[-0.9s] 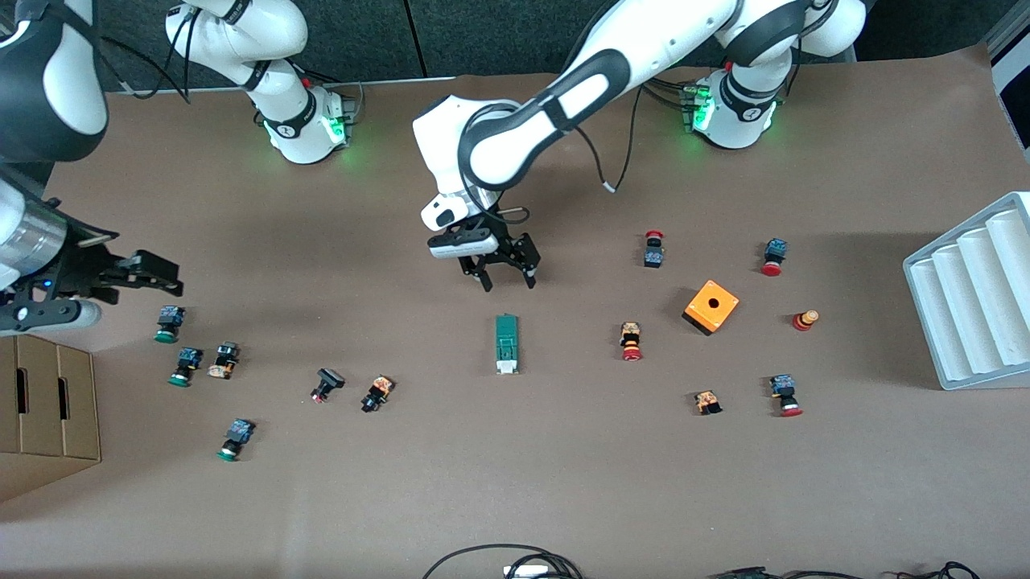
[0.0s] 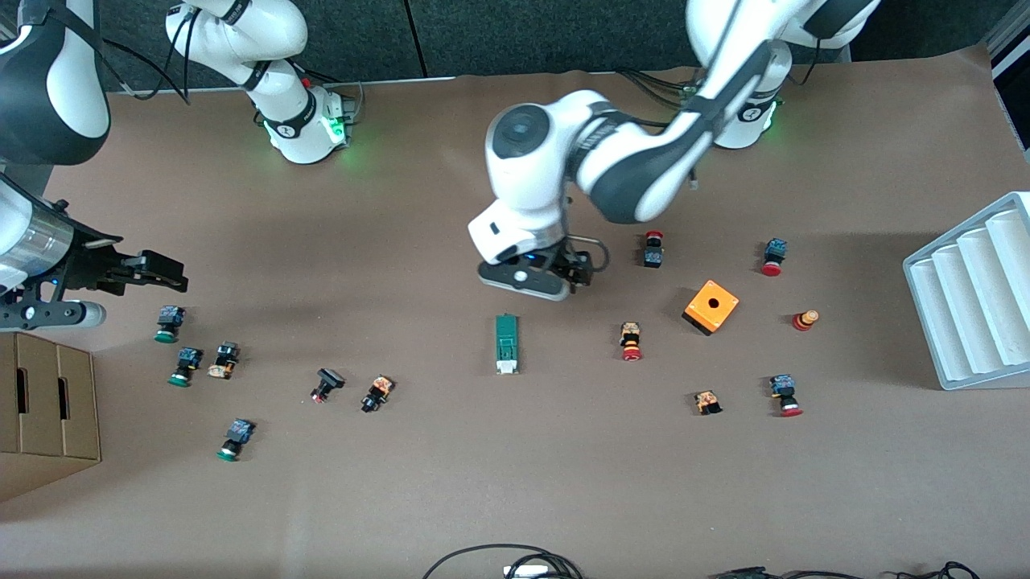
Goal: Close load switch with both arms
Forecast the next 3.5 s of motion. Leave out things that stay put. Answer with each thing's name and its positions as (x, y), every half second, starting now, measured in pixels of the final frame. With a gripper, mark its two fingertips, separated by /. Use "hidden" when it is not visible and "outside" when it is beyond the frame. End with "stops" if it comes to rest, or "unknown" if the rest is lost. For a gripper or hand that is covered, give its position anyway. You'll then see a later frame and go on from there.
robot's left gripper: (525, 278)/(574, 289) (585, 283)/(641, 298) (678, 277)/(742, 289) (805, 278)/(872, 287) (857, 254)/(923, 260) (853, 253)/(919, 259) (858, 257)/(923, 262) (862, 259)/(927, 262)

